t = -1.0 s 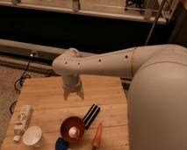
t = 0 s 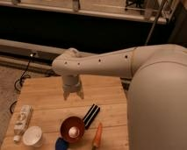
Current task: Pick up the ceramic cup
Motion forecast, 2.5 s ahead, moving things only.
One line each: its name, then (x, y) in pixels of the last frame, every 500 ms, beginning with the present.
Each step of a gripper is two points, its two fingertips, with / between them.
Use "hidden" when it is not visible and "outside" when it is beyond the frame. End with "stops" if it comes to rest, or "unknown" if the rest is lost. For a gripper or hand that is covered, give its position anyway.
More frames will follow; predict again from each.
robot's right gripper: (65, 100)/(83, 98) (65, 100)/(83, 98) (65, 100)/(83, 98) (51, 105)/(71, 100) (38, 127)/(58, 116) (31, 143)/(52, 130)

